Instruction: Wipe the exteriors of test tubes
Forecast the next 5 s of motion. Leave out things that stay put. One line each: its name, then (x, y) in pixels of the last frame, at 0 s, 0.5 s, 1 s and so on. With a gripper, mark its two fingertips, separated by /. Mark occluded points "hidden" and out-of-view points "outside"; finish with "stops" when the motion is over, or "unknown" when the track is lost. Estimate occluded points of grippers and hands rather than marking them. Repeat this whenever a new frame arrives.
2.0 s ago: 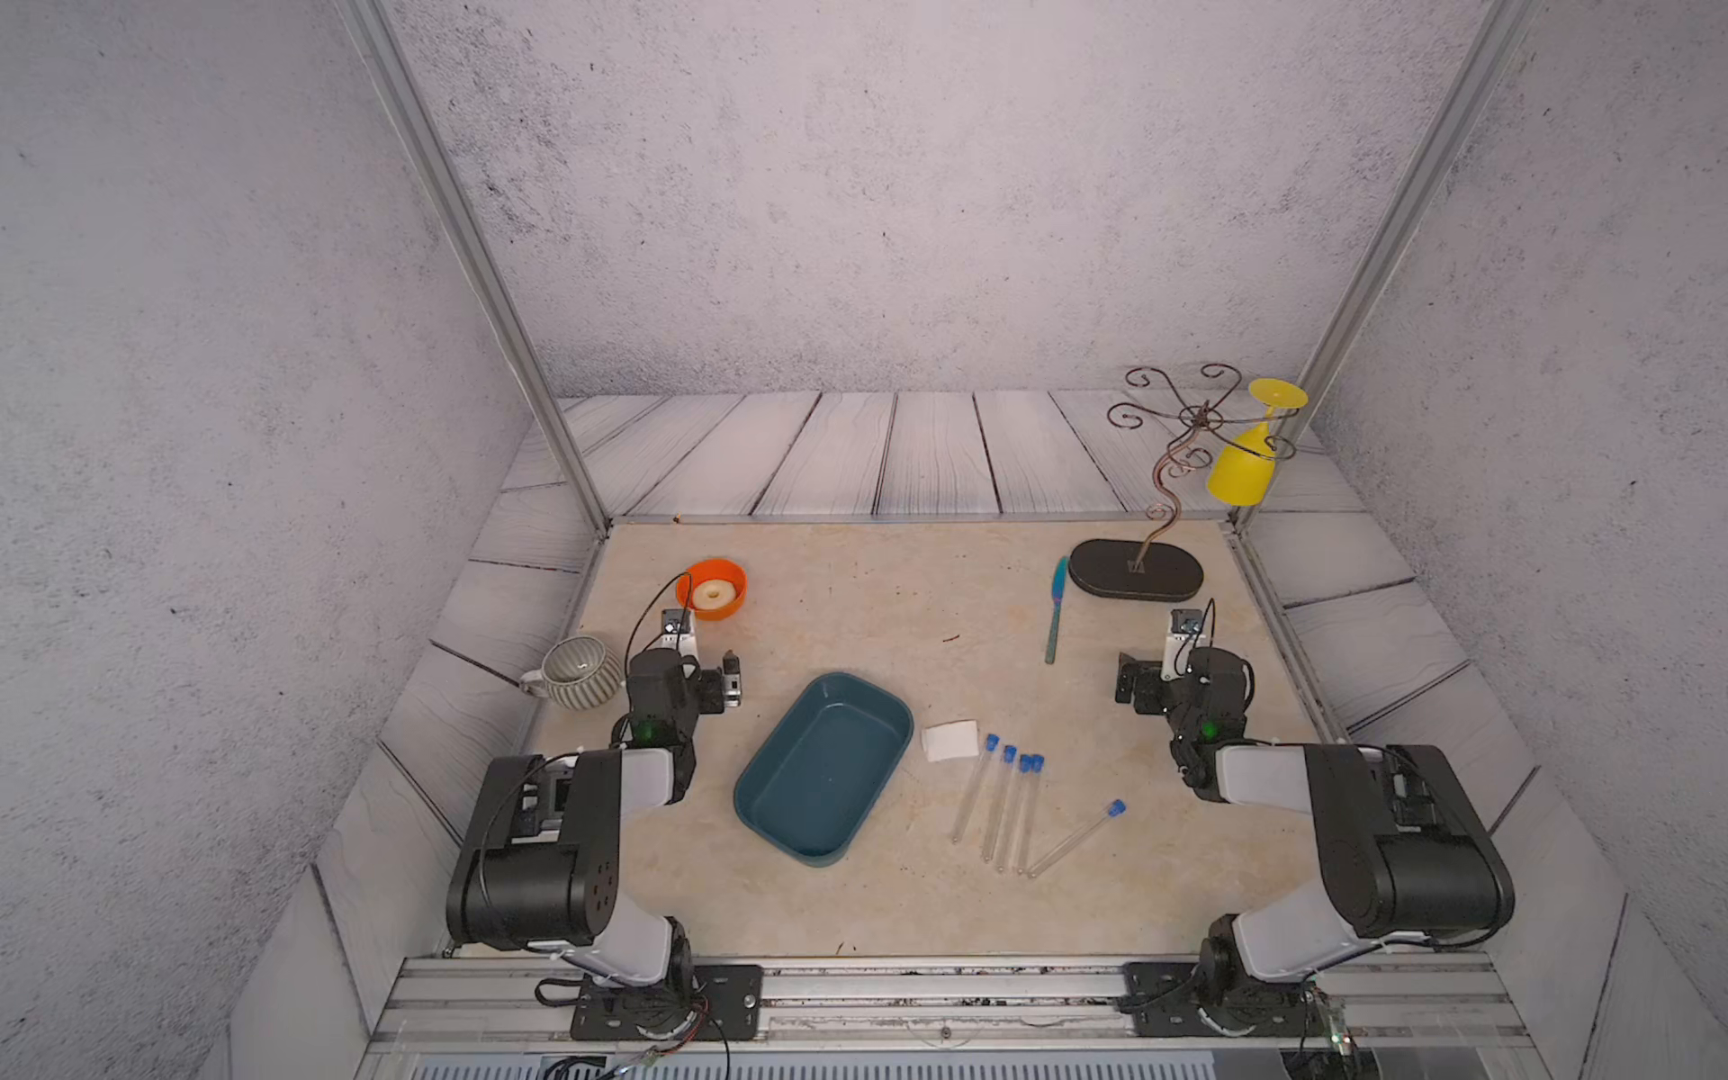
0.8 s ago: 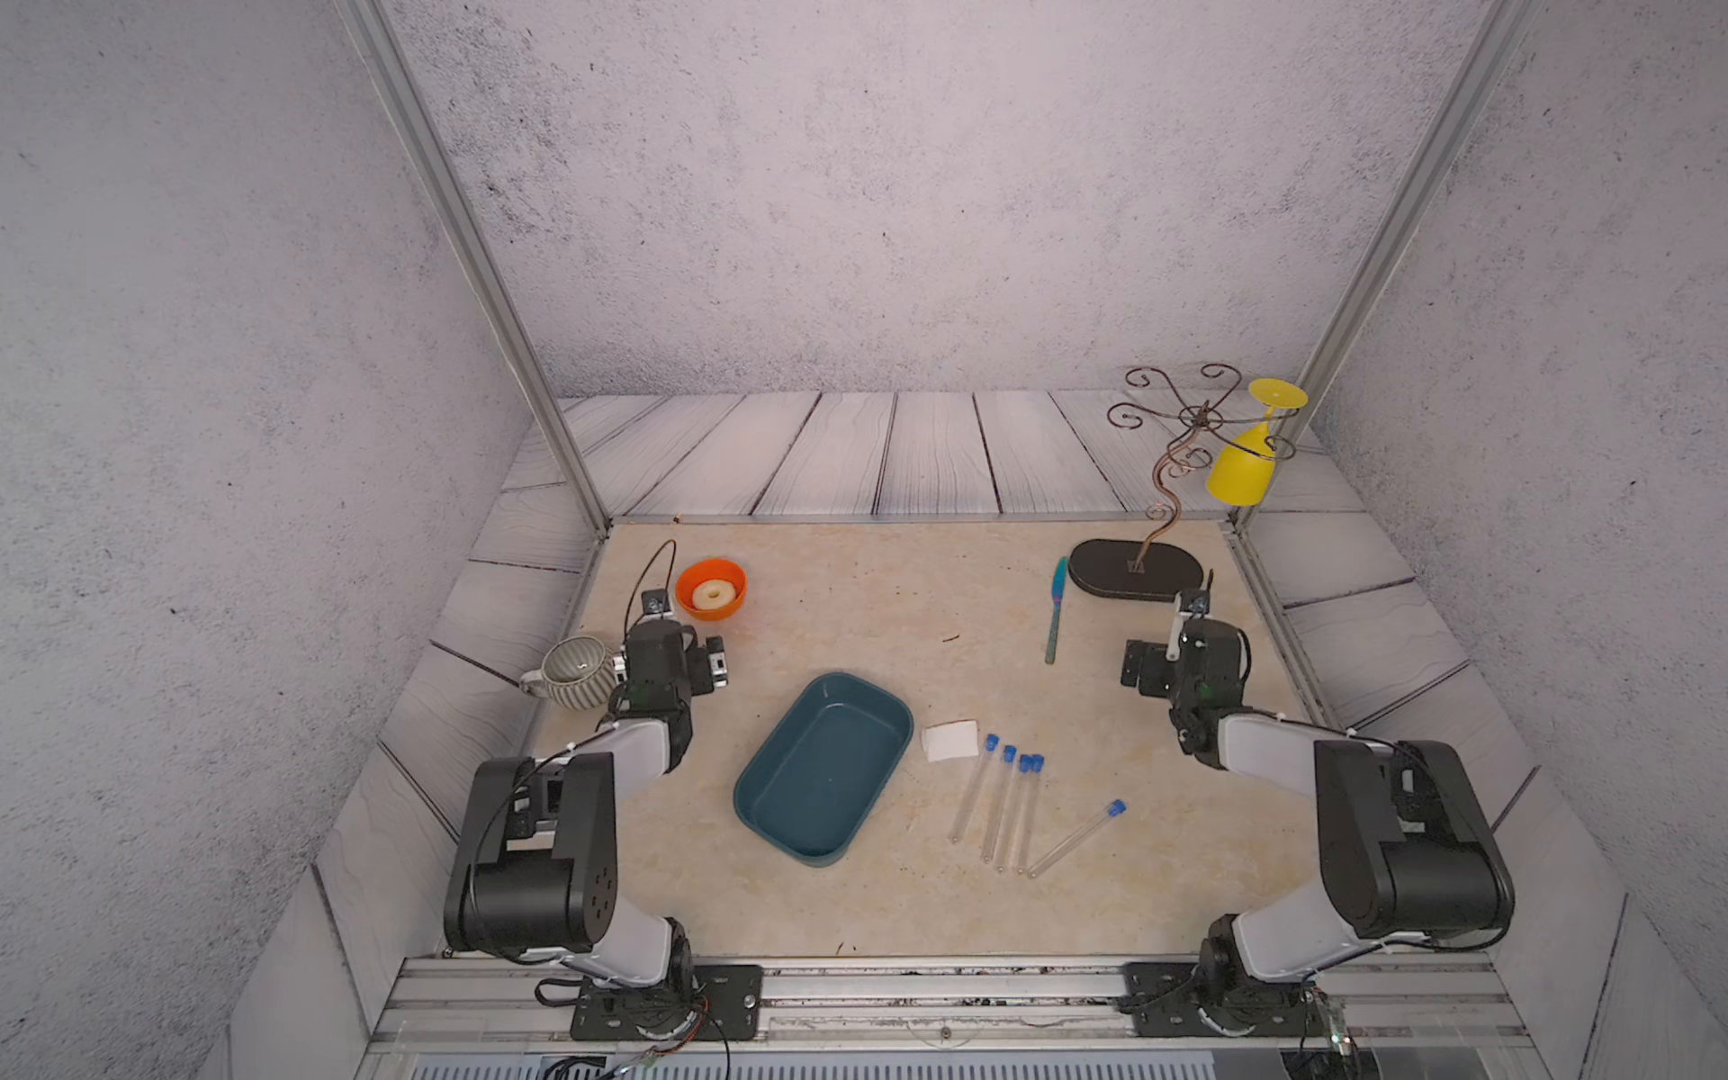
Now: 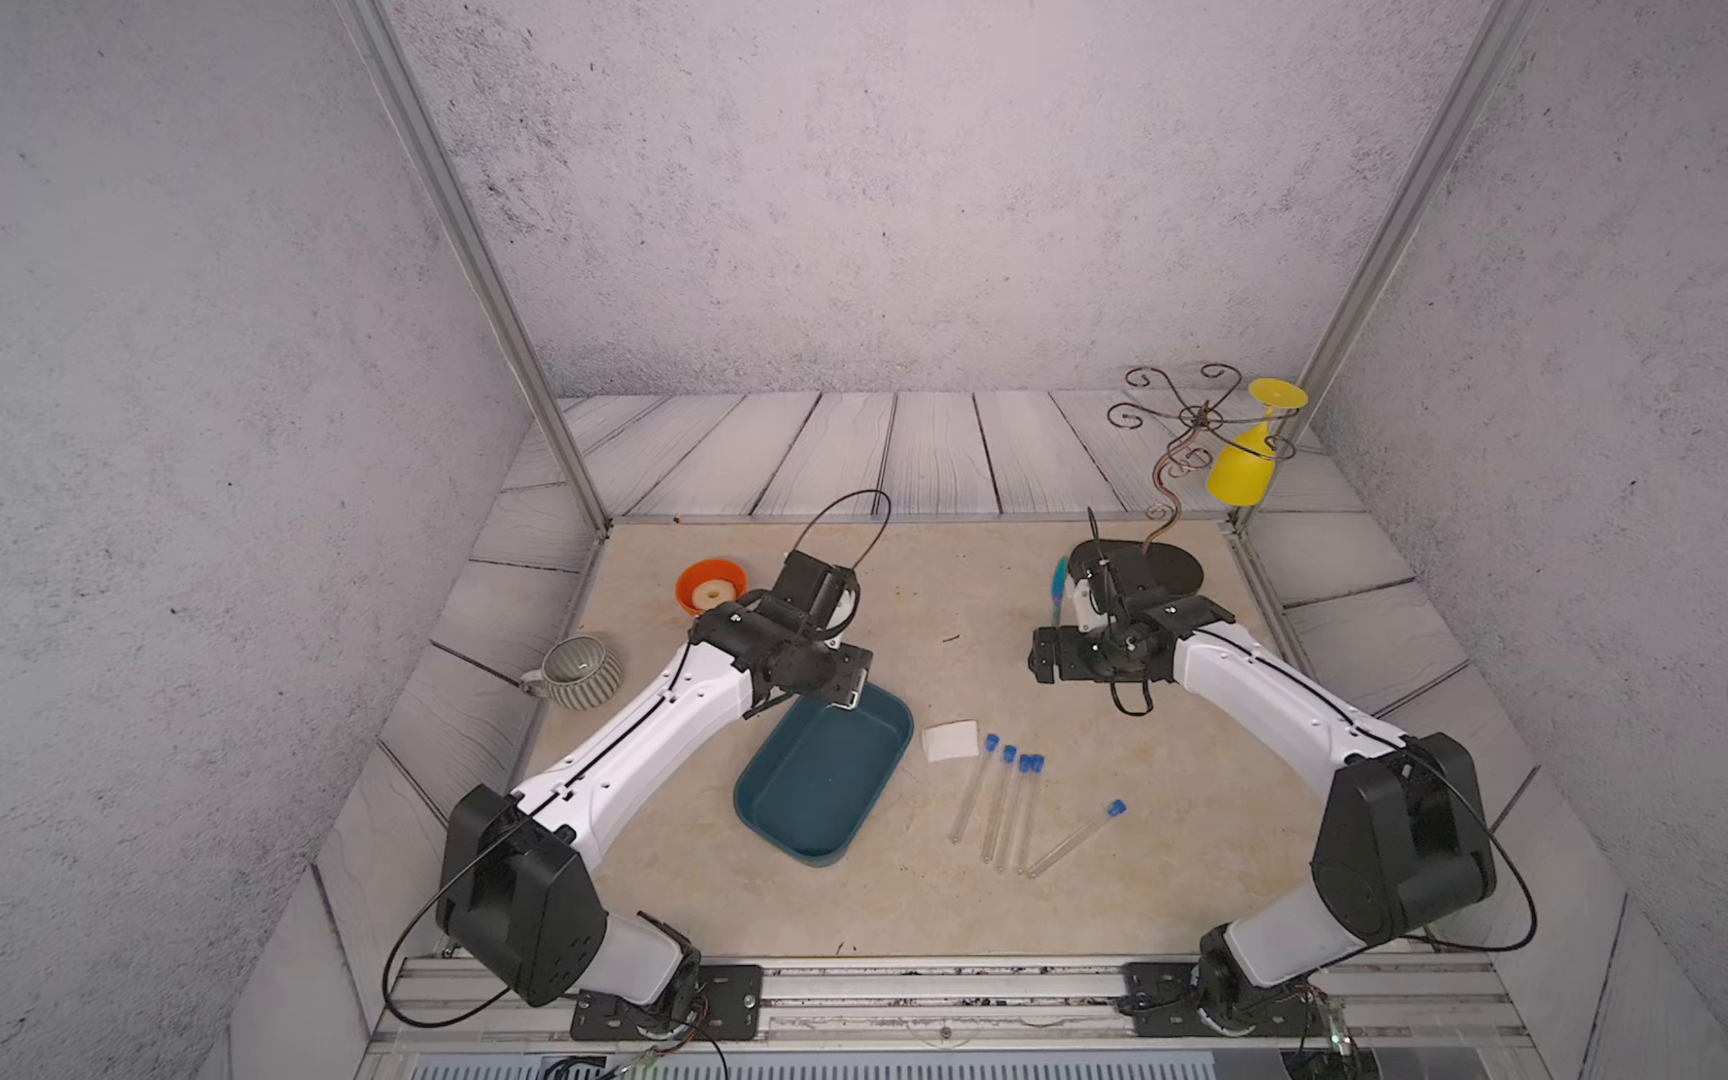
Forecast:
teal plastic tray: (824, 767) (824, 767) (799, 759) (774, 750) stops
white wipe: (950, 740) (950, 740) (950, 740) (950, 740) (949, 740) (945, 740) (1026, 691) (1091, 710) (1088, 718) stops
robot's left gripper: (816, 668)/(862, 681) (876, 751)/(912, 772) (836, 741)/(868, 756) (799, 687)/(843, 698) (781, 682)/(826, 691) (785, 683)/(829, 693) (880, 709)/(919, 728) (970, 742)/(1000, 762) (971, 738)/(995, 754) (966, 737)/(985, 748) (969, 735)/(980, 740)
robot's right gripper: (1034, 662)/(1097, 662) (990, 715)/(1046, 702) (989, 720)/(1040, 708) (936, 734)/(982, 711) (928, 745)/(961, 725) (930, 736)/(943, 729) (1016, 678)/(1027, 678) (1085, 694)/(1097, 697) (1084, 707)/(1096, 710) stops

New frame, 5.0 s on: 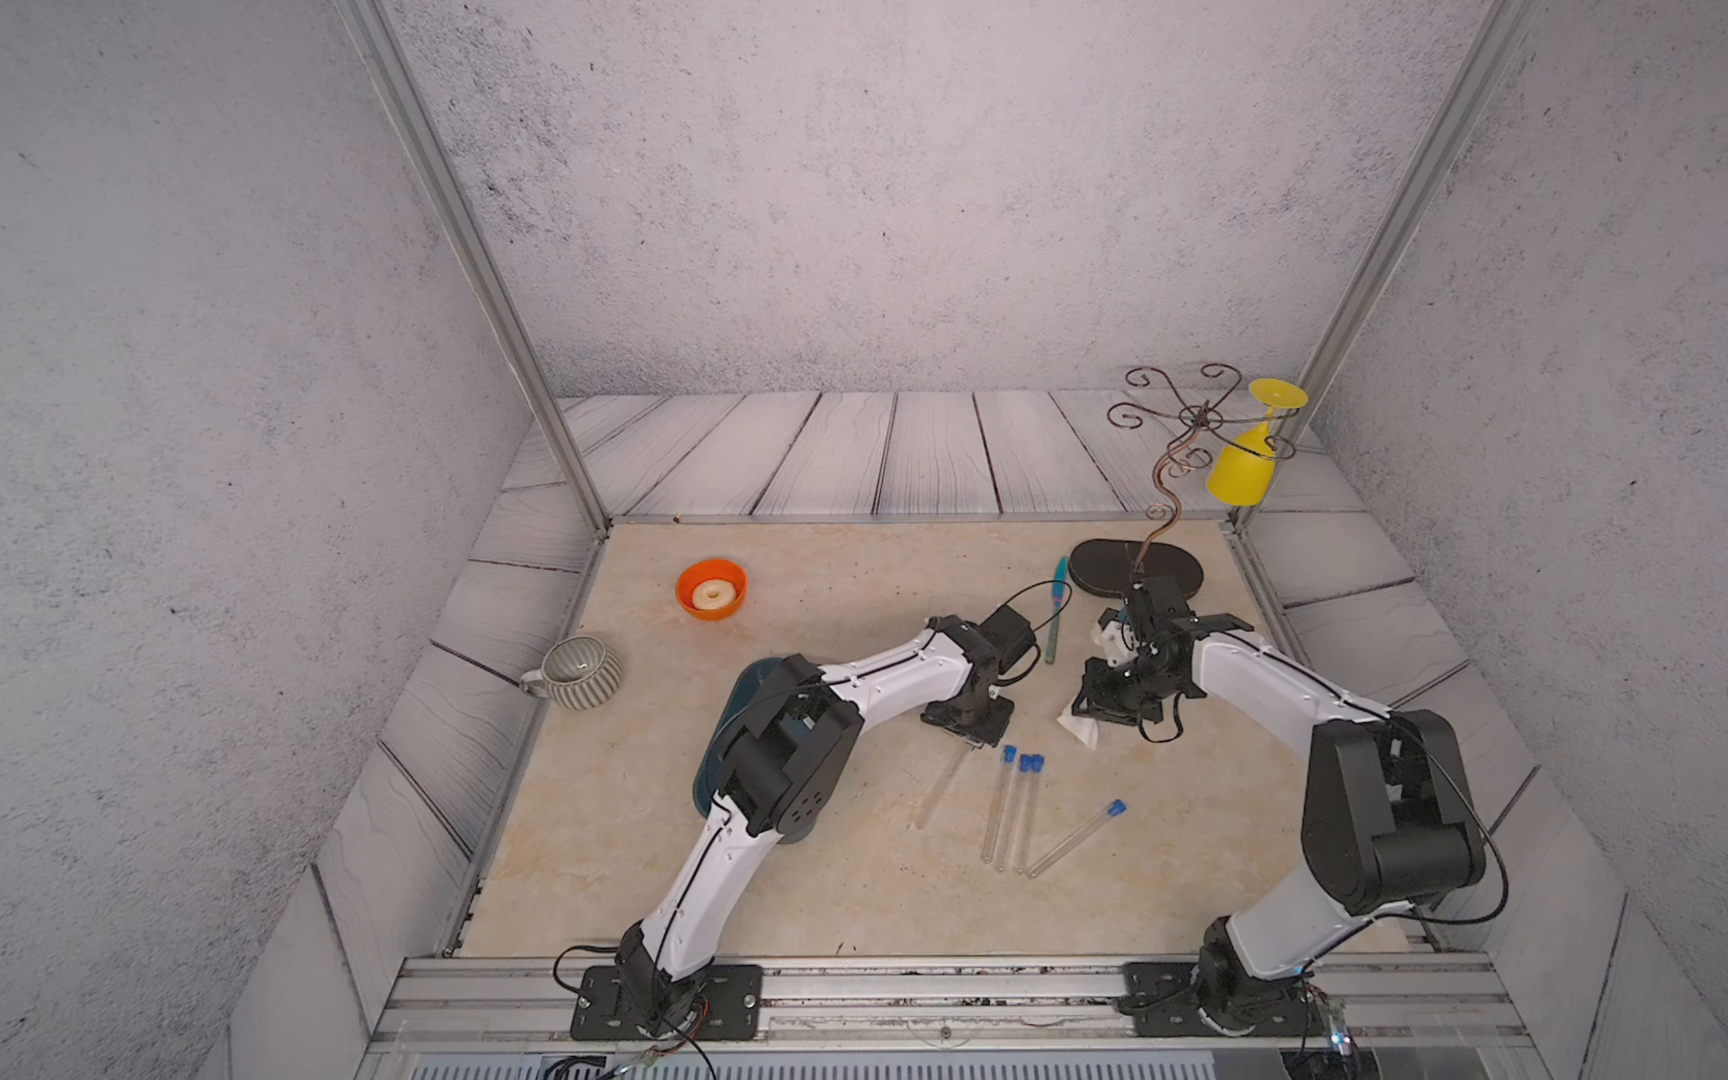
white wipe: (1080, 724) (1031, 713) (1001, 689) (971, 666) (953, 651) (945, 642) (940, 637) (945, 647) (954, 664) stops
blue-capped test tube: (945, 778) (926, 724) (931, 692) (935, 661) (938, 651) (939, 656) (943, 659) (952, 657) (960, 654) stops
robot's left gripper: (969, 735)/(980, 740) (935, 674)/(946, 674) (918, 597)/(928, 592) (918, 593)/(928, 588) (920, 599)/(929, 593) (923, 601)/(932, 595) (929, 602)/(937, 596) (930, 602)/(939, 596) (934, 598)/(942, 592) stops
robot's right gripper: (1075, 711)/(1088, 714) (1025, 700)/(1036, 703) (957, 661)/(965, 665) (951, 642)/(958, 646) (940, 631)/(947, 633) (942, 637)/(950, 638) (931, 617)/(939, 619) (934, 646)/(941, 647) stops

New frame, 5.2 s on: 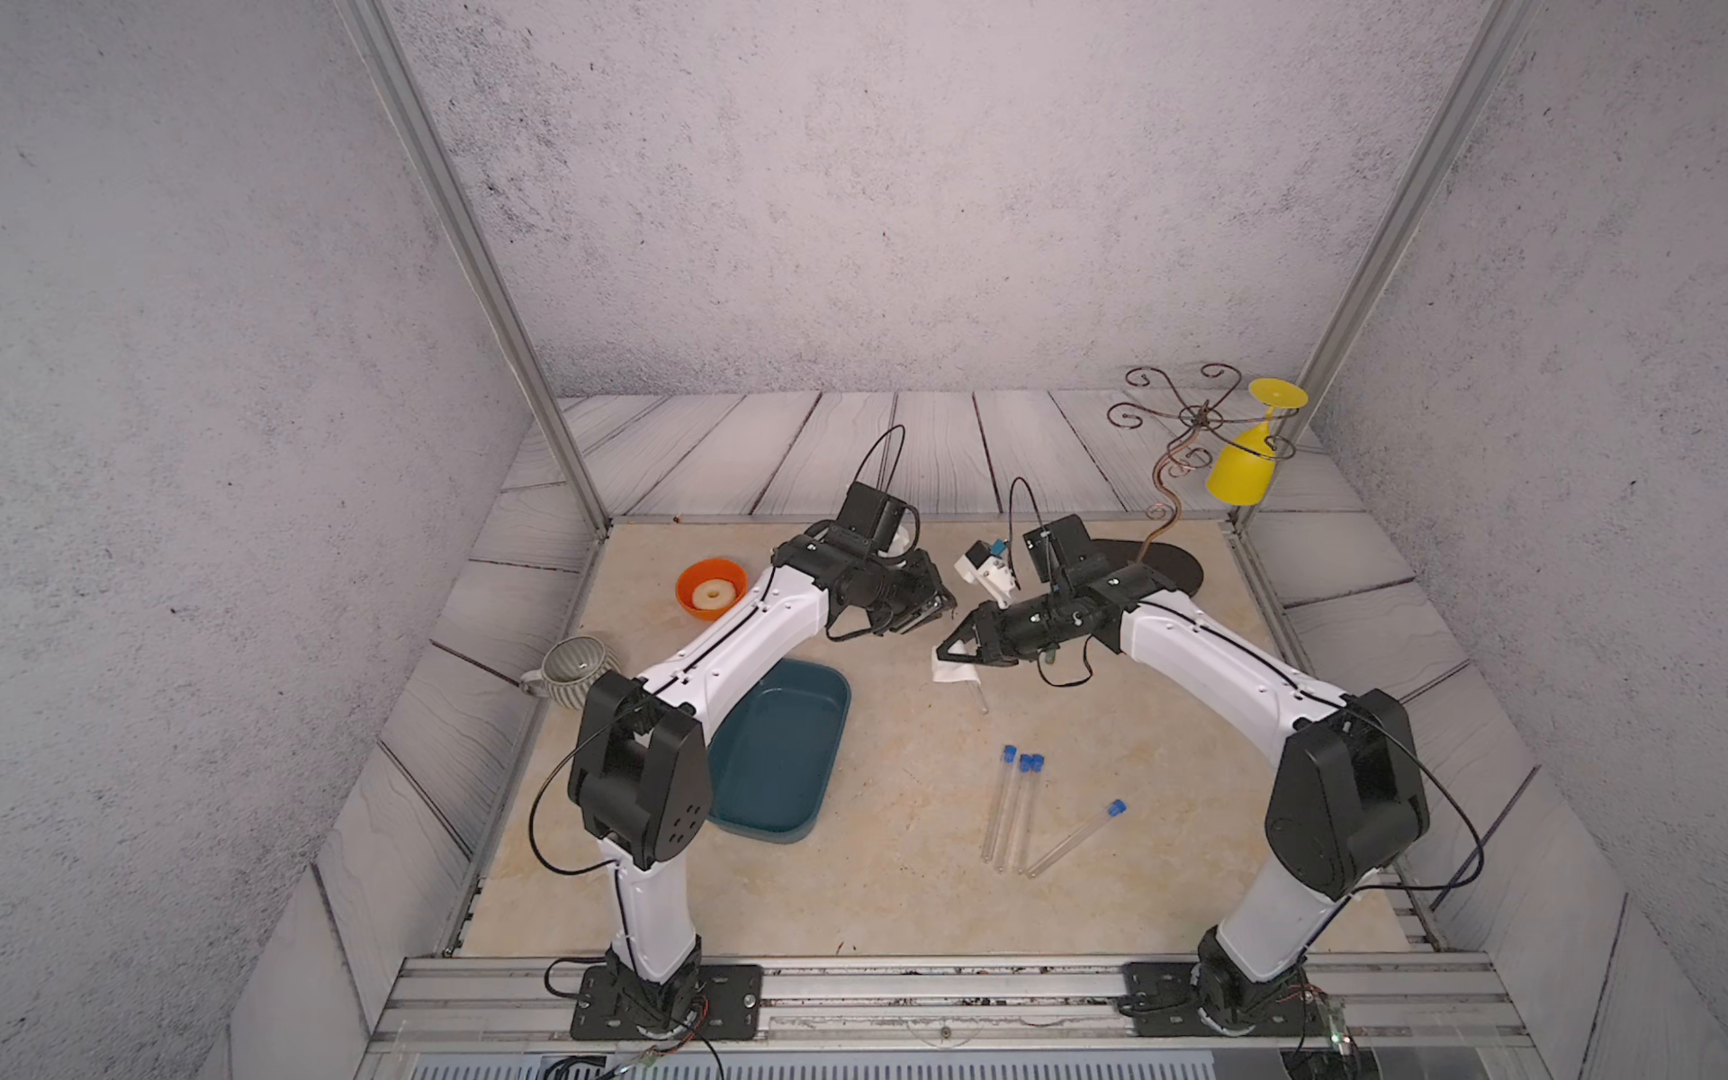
blue-capped test tube: (967, 664) (956, 659) (946, 653) (944, 657) (947, 661) (944, 655) (937, 645) stops

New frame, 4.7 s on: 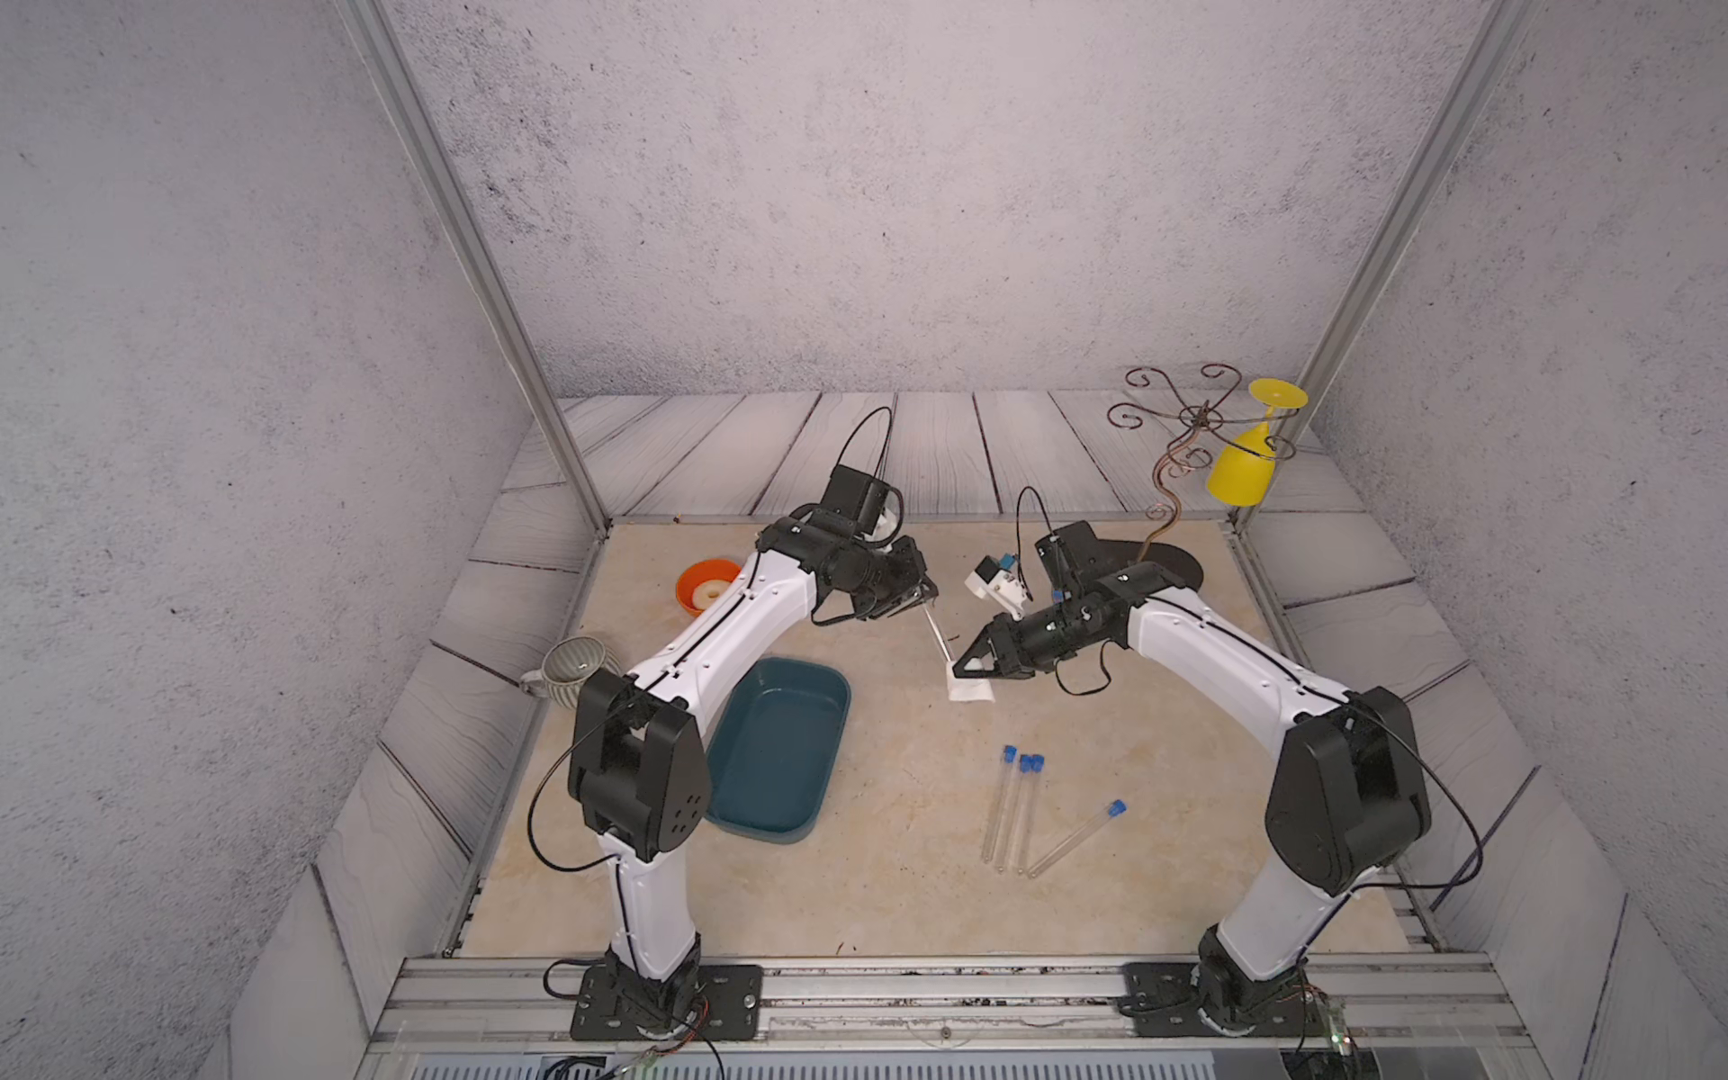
white wipe: (969, 686) (969, 651) (977, 629) (969, 637) (977, 634) (983, 633) (985, 630) (977, 610) (972, 578) (975, 618) (988, 610)
blue-capped test tube: (942, 643) (950, 640) (953, 637) (972, 651) (966, 633) (960, 618) (959, 616) (967, 613) (983, 599) (967, 575) (961, 580)
robot's left gripper: (928, 596)/(936, 591) (933, 589)/(941, 584) (938, 587)/(946, 582) (955, 592)/(963, 588) (952, 573)/(960, 568) (943, 565)/(951, 561) (938, 562)/(946, 557) (948, 560)/(956, 554) (956, 548)/(963, 542) (942, 524)/(949, 518) (940, 530)/(947, 525)
robot's right gripper: (954, 673)/(960, 674) (955, 635)/(960, 636) (966, 615)/(969, 617) (959, 630)/(962, 632) (960, 627)/(963, 630) (972, 618)/(974, 621) (975, 610)/(977, 613) (966, 592)/(968, 595) (958, 569)/(959, 572) (962, 604)/(963, 607) (976, 590)/(977, 593)

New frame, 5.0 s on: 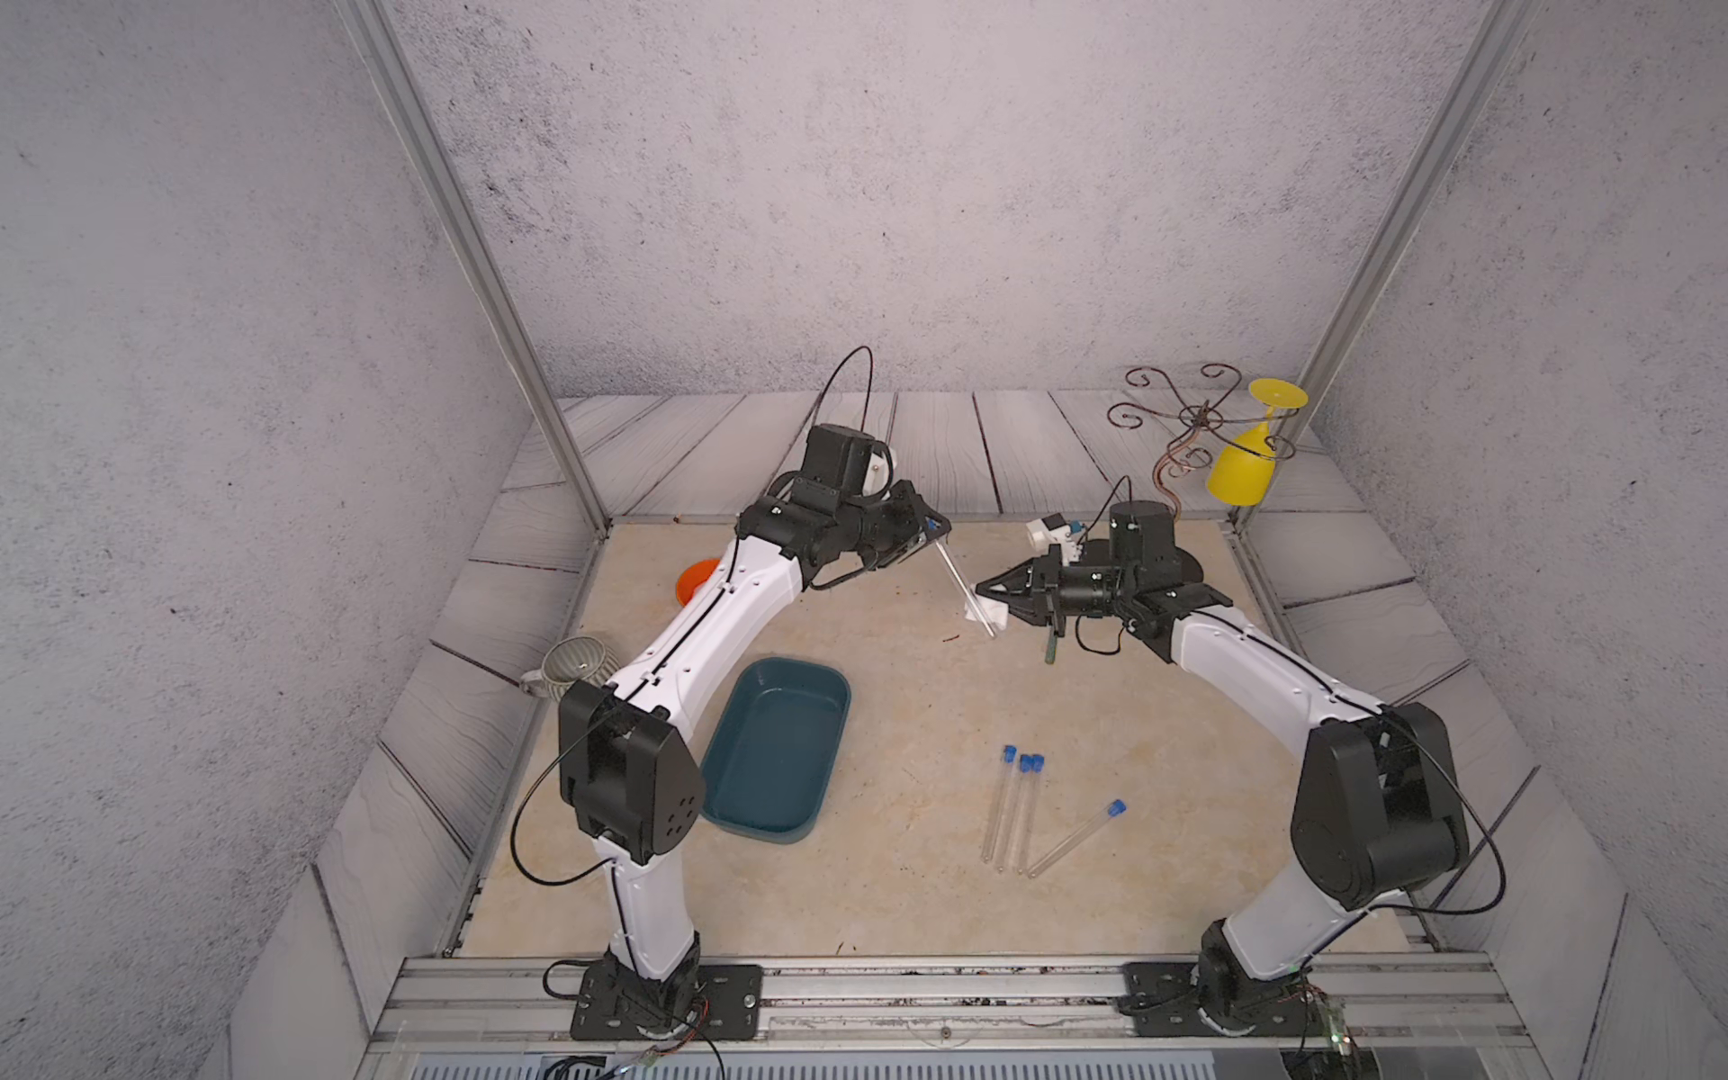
white wipe: (988, 610) (1013, 581) (1032, 601) (1034, 613) (1039, 617) (1074, 615) (1122, 633) (1117, 642) (1115, 648) stops
blue-capped test tube: (961, 580) (892, 636) (795, 701) (786, 735) (790, 759) (786, 761) hidden hidden hidden (786, 761) hidden
robot's left gripper: (940, 530)/(947, 525) (913, 580)/(921, 576) (785, 648)/(795, 647) (777, 705)/(787, 705) (771, 701)/(803, 700) (930, 661)/(976, 677) (984, 748)/(1010, 762) (985, 756)/(1006, 767) (993, 755)/(1020, 770) (1007, 754)/(1034, 770) (971, 735)/(1008, 756)
robot's right gripper: (976, 590)/(977, 593) (985, 555)/(985, 559) (1028, 586)/(1029, 590) (1028, 600)/(1029, 604) (1028, 605)/(1029, 609) (1071, 593)/(1072, 597) (1115, 618)/(1117, 623) (1113, 626)/(1114, 631) (1112, 631)/(1114, 636) stops

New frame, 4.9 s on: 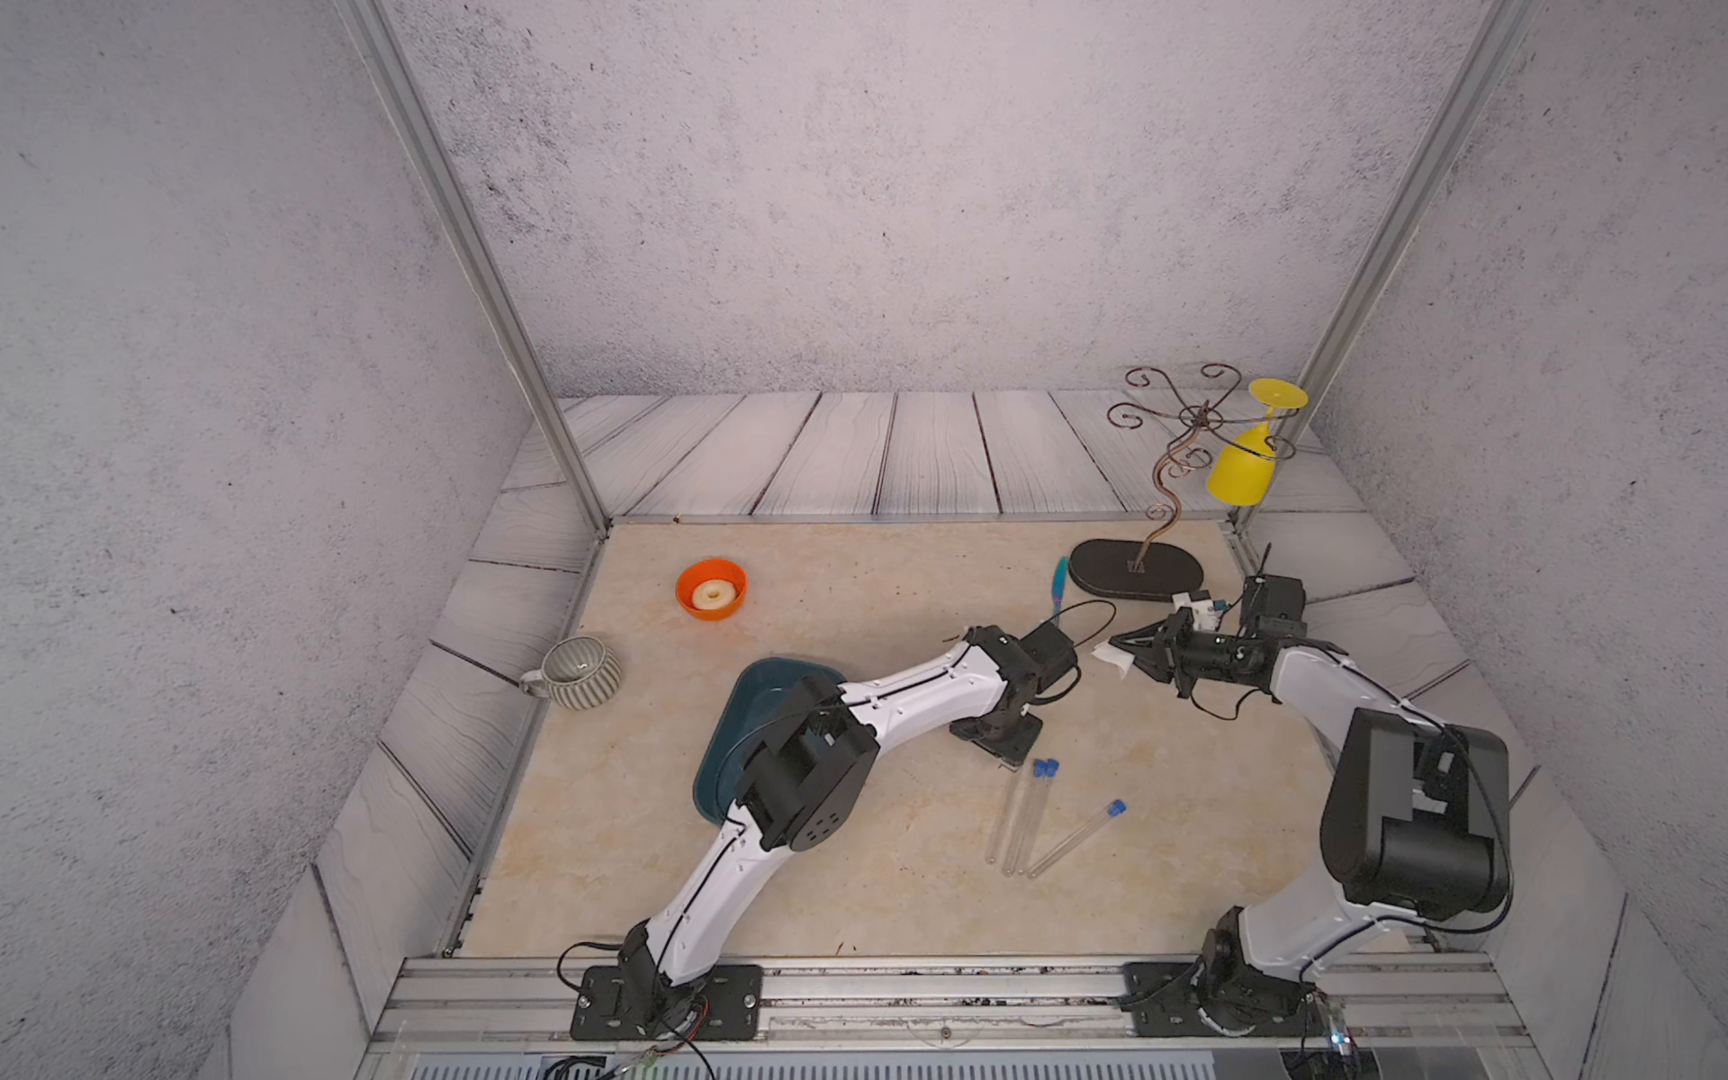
white wipe: (1115, 656) (1115, 656) (1115, 657) (1115, 660) (1111, 668) (1112, 670) (1086, 635) (1014, 636) (949, 652) stops
blue-capped test tube: (1007, 807) (1003, 807) (997, 807) (989, 805) (983, 806) (972, 811) (932, 766) (926, 697) (935, 642) stops
robot's left gripper: (978, 739)/(1010, 759) (991, 742)/(1031, 766) (986, 743)/(1017, 762) (984, 745)/(1007, 757) (980, 767)/(999, 775) (985, 779)/(995, 783) (943, 738)/(952, 741) (886, 626)/(896, 623) (922, 597)/(931, 591) stops
robot's right gripper: (1112, 641)/(1113, 646) (1112, 642)/(1113, 647) (1112, 642)/(1113, 647) (1112, 642)/(1113, 647) (1109, 653)/(1111, 658) (1112, 654)/(1114, 659) (1083, 619)/(1085, 623) (977, 588)/(980, 591) (932, 637)/(935, 639) (932, 636)/(935, 637) (946, 626)/(949, 627)

